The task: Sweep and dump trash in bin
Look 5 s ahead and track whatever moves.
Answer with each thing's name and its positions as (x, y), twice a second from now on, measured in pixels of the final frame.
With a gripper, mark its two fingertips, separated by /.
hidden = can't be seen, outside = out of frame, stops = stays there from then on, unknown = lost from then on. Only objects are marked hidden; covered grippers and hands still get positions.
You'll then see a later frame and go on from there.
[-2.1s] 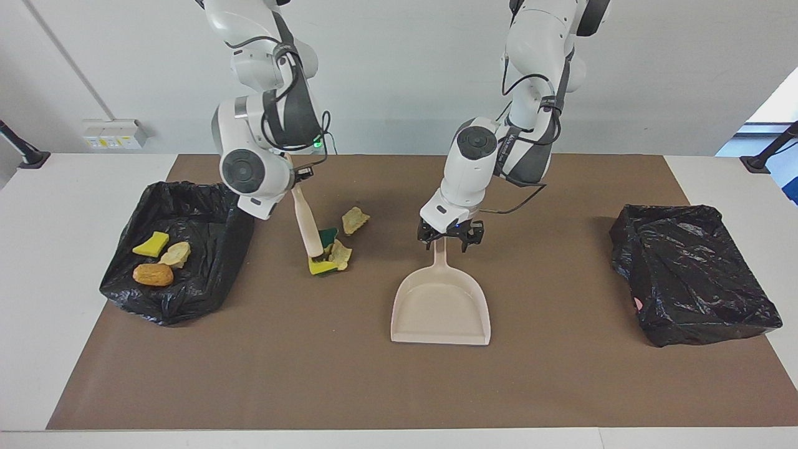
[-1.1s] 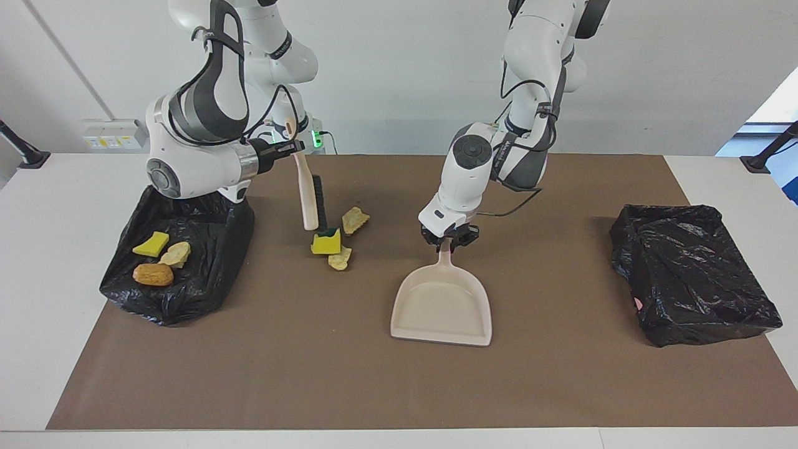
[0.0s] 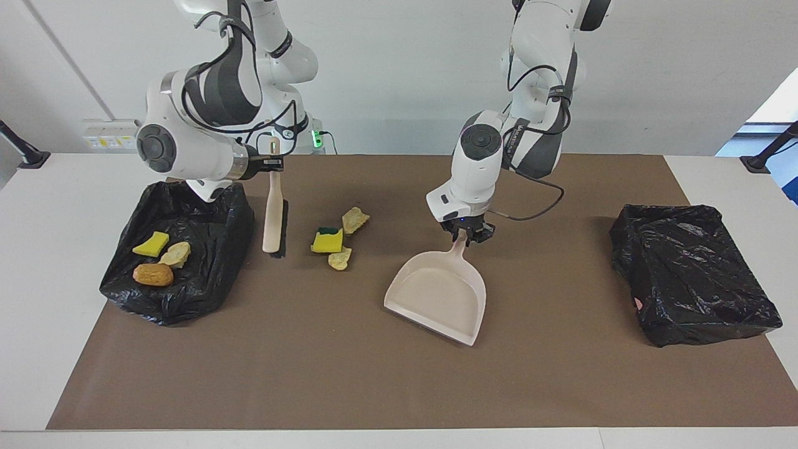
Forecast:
beige hand brush: (274, 205) (287, 207) (286, 205) (294, 202) (305, 200) (315, 207) (344, 199) (375, 190) (394, 182) (353, 189) (318, 230)
beige dustpan: (436, 292) (434, 288) (439, 286) (444, 271) (439, 250) (438, 236) (440, 233) (444, 231) (448, 232) stops
yellow-green sponge piece: (327, 243) (327, 243) (327, 243) (327, 243) (327, 243) (334, 242) (353, 247) (363, 258) stops
yellow-green sponge piece: (328, 236) (328, 236) (328, 236) (328, 236) (328, 236) (335, 235) (365, 229) (394, 221) (416, 215) (422, 214) (423, 213)
croissant piece: (354, 221) (354, 221) (354, 221) (354, 221) (354, 221) (354, 221) (373, 211) (391, 200) (406, 192) stops
robot's left gripper: (456, 240)/(467, 244) (458, 239)/(469, 243) (470, 240)/(480, 246) (485, 237)/(492, 246) (481, 226)/(485, 235) (479, 217)/(481, 226) (481, 216)/(483, 225) (484, 208)/(488, 217) (486, 207)/(490, 216) stops
robot's right gripper: (272, 167)/(281, 167) (280, 174)/(290, 173) (281, 174)/(290, 173) (292, 169)/(300, 169) (307, 165)/(316, 166) (314, 177)/(323, 177) (336, 174)/(345, 172) (365, 163)/(373, 161) (391, 153)/(400, 151) (344, 146)/(354, 145) (295, 202)/(305, 200)

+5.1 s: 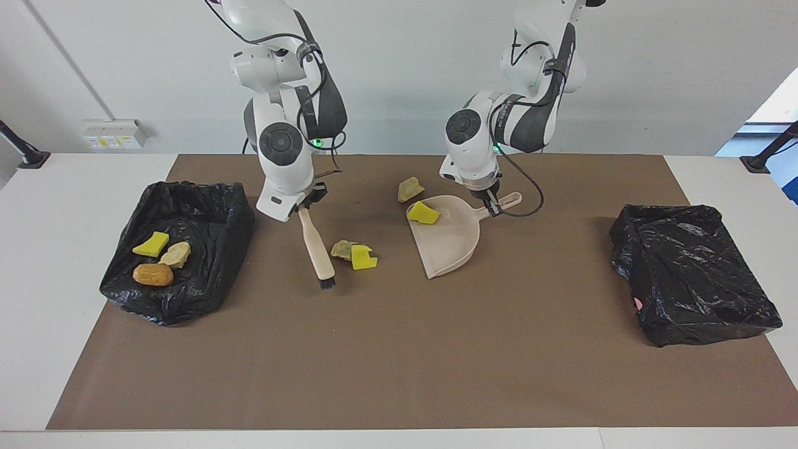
beige hand brush: (313, 241) (352, 223) (387, 206) (394, 193) (374, 182) (381, 175) (394, 177) (404, 182) (420, 183) (426, 181) (415, 177)
beige dustpan: (451, 233) (450, 234) (449, 235) (451, 236) (462, 231) (481, 216) (483, 204) (476, 199) stops
yellow-green sponge piece: (363, 258) (387, 244) (413, 234) (433, 230) (445, 225) (464, 209) (469, 197) (463, 196) stops
yellow-green sponge piece: (423, 213) (422, 214) (432, 218) (451, 222) (463, 219) (483, 203) (484, 191) stops
croissant piece: (410, 190) (410, 190) (411, 189) (411, 188) (409, 188) (409, 188) (409, 187) (411, 183) (431, 184) stops
pale bread piece: (345, 251) (379, 230) (411, 216) (431, 212) (440, 207) (459, 192) (460, 184) (454, 181) (456, 178) (459, 176) (461, 175)
robot's left gripper: (490, 207)/(494, 216) (487, 206)/(492, 215) (485, 206)/(490, 214) (489, 209)/(494, 217) (504, 209)/(509, 219) (525, 190)/(529, 199) (520, 175)/(526, 182) (513, 172)/(518, 179) (513, 172)/(519, 180) (517, 173)/(521, 181) (520, 174)/(524, 182)
robot's right gripper: (297, 209)/(307, 206) (333, 195)/(342, 192) (383, 172)/(391, 170) (395, 164)/(404, 163) (376, 141)/(385, 143) (396, 142)/(404, 145) (409, 148)/(416, 152) (415, 155)/(423, 158) (421, 155)/(429, 154) (434, 153)/(443, 152) (401, 143)/(410, 142)

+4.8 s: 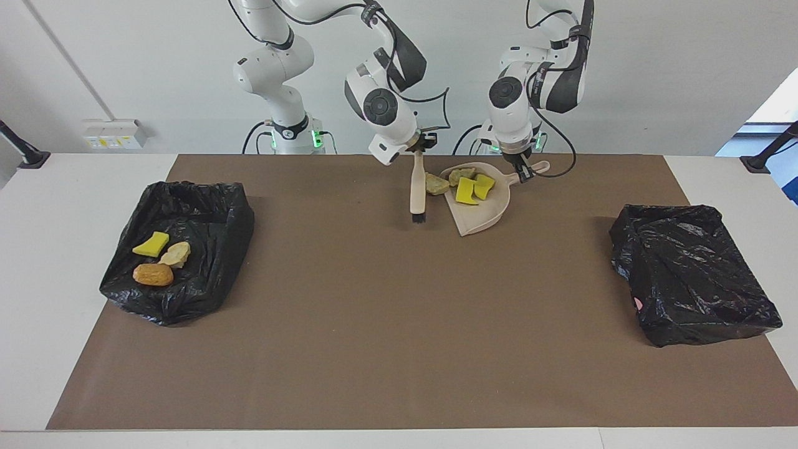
beige hand brush: (418, 180) (410, 174) (422, 169) (436, 164) (421, 168) (396, 172) (388, 171) (394, 174) stops
beige dustpan: (481, 196) (480, 195) (480, 195) (481, 195) (485, 198) (501, 209) (559, 220) (639, 221) (714, 231) (747, 243) (761, 249)
yellow-green sponge piece: (466, 192) (465, 190) (468, 190) (474, 194) (480, 202) (495, 213) (554, 222) (640, 221) (715, 230) (746, 242) (743, 248)
yellow-green sponge piece: (483, 186) (482, 185) (482, 185) (486, 187) (492, 194) (508, 206) (567, 216) (648, 216) (724, 224) (761, 233) (764, 235)
croissant piece: (435, 183) (434, 184) (443, 185) (454, 185) (457, 188) (471, 197) (525, 206) (604, 204) (673, 216) (703, 228) (666, 246)
pale bread piece: (461, 176) (461, 174) (463, 173) (469, 174) (476, 181) (491, 190) (542, 197) (617, 196) (688, 205) (724, 216) (726, 221)
robot's left gripper: (519, 174)/(523, 182) (519, 174)/(523, 182) (519, 175)/(522, 183) (521, 179)/(524, 187) (527, 188)/(529, 197) (541, 200)/(543, 209) (609, 205)/(615, 214) (698, 200)/(707, 209) (780, 199)/(793, 208) outside outside
robot's right gripper: (414, 149)/(422, 149) (400, 140)/(408, 139) (419, 141)/(427, 141) (437, 135)/(445, 134) (416, 140)/(425, 139) (388, 141)/(397, 140) (384, 140)/(392, 140) (393, 147)/(401, 147) (394, 153)/(402, 153) (392, 154)/(404, 154) (383, 164)/(413, 162)

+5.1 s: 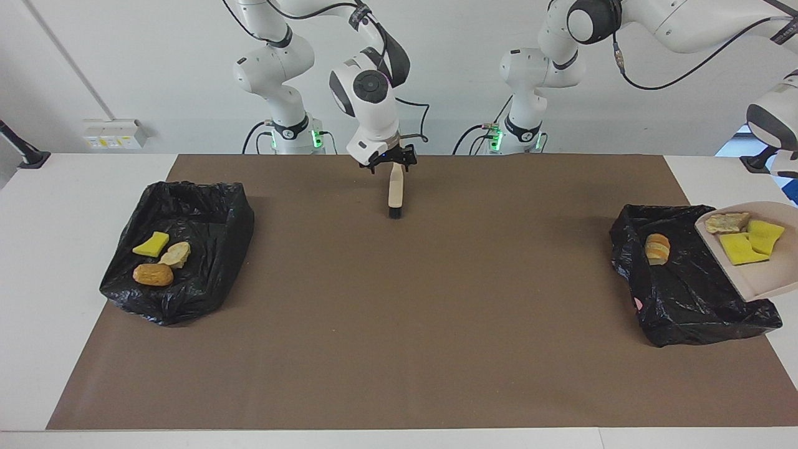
beige dustpan: (763, 249) (773, 243) (771, 227) (767, 213) (676, 228) (570, 247) (504, 268) (450, 286) (412, 304) (403, 309) (403, 309)
yellow-green sponge piece: (742, 249) (749, 248) (710, 260) (711, 274) stops
yellow-green sponge piece: (764, 236) (766, 230) (742, 222) (710, 238) stops
pale bread piece: (726, 222) (728, 219) (678, 227) (652, 224) stops
robot's left gripper: outside outside outside outside (737, 178)/(748, 188) (611, 198)/(622, 205) (511, 221)/(523, 224) (448, 233)/(461, 234) (400, 255)/(412, 256) (396, 258)/(410, 259) (390, 255)/(425, 256)
robot's right gripper: (376, 171)/(406, 169) (308, 212)/(343, 211) (248, 210)/(288, 211) (188, 155)/(233, 158) (167, 142)/(212, 145) (173, 137)/(216, 141) stops

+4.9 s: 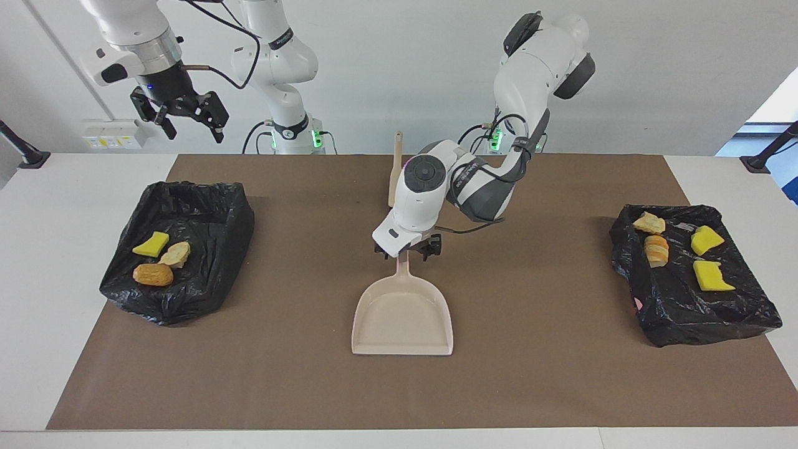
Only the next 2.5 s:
robot's left gripper: (389, 256)/(424, 258) (429, 242)/(467, 242) (497, 210)/(537, 213) (570, 174)/(615, 178) (599, 143)/(646, 148) (599, 142)/(646, 147)

